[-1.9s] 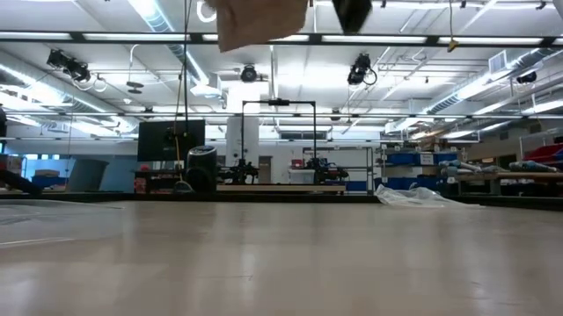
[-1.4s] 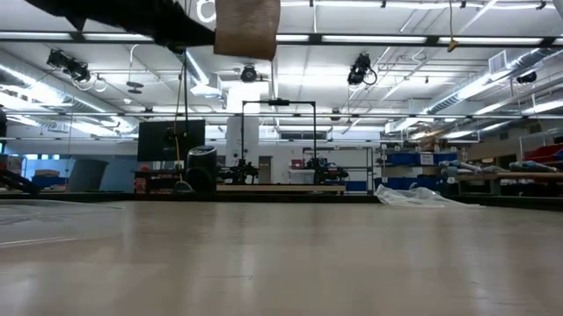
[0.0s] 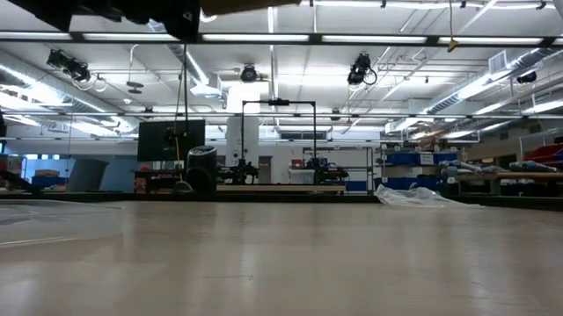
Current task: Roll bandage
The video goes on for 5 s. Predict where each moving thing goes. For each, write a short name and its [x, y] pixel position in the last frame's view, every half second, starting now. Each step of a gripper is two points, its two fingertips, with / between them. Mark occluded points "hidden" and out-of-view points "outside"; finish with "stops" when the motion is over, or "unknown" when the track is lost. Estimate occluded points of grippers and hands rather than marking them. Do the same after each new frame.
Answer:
tan elastic bandage: [248, 4] hidden [280, 7] [281, 5] [282, 5] [285, 10] [270, 22] [166, 66] [125, 94] [179, 97] [232, 101]
robot's right gripper: outside outside [279, 11]/[282, 13] [271, 1]/[284, 13] [273, 6]/[289, 21] [276, 7]/[289, 30] [284, 8]/[297, 35] outside [297, 22]/[294, 37] [326, 90]/[325, 93] [326, 105]/[328, 107]

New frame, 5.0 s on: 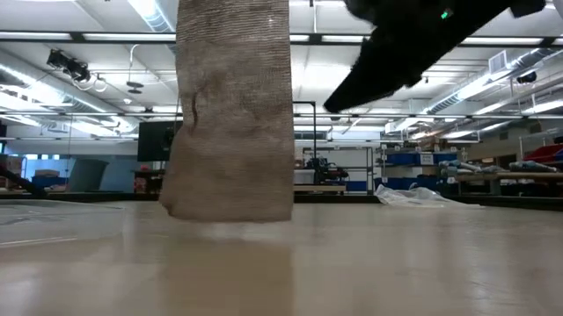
tan elastic bandage: [232, 101] [254, 95] [262, 91] [256, 90] [248, 92] [250, 80] [259, 60] [271, 49] [290, 51] hidden hidden
robot's right gripper: [326, 105]/[328, 107] outside outside outside outside outside outside outside/[315, 1] [334, 5]/[328, 38] [338, 9]/[332, 50] [310, 46]/[309, 69]

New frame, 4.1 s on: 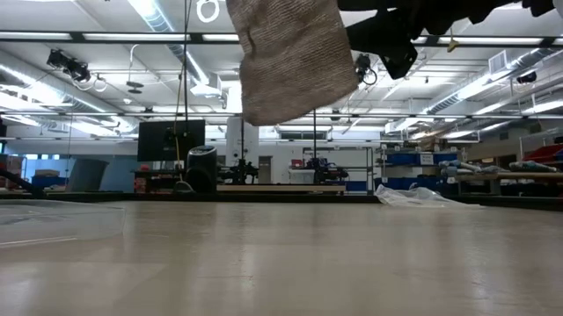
tan elastic bandage: [294, 51] hidden hidden hidden hidden [259, 12] hidden hidden hidden hidden hidden
robot's left gripper: outside outside outside outside [233, 18]/[233, 18] [230, 9]/[230, 9] outside outside outside stops
robot's right gripper: [338, 6]/[331, 40] [333, 14]/[329, 54] [309, 48]/[308, 66] outside outside outside outside outside outside outside outside

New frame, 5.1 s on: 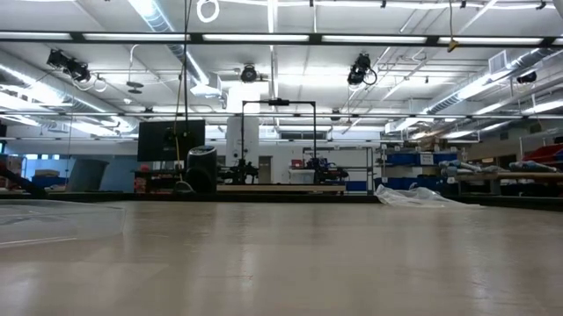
tan elastic bandage: hidden hidden hidden hidden [271, 23] [274, 7] hidden [321, 4] hidden [269, 4] [275, 7]
robot's right gripper: outside outside/[288, 6] outside outside [357, 10]/[356, 31] outside outside [310, 4]/[310, 4] outside outside outside

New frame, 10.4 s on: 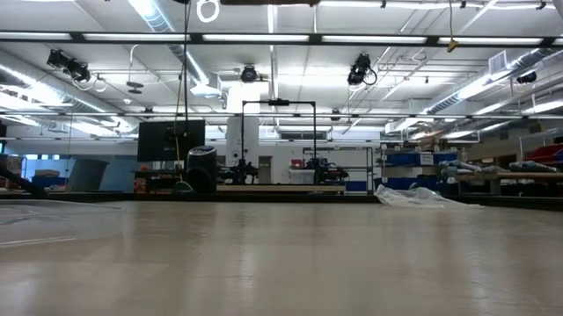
tan elastic bandage: [269, 1] hidden hidden hidden hidden [209, 7] hidden hidden hidden hidden hidden

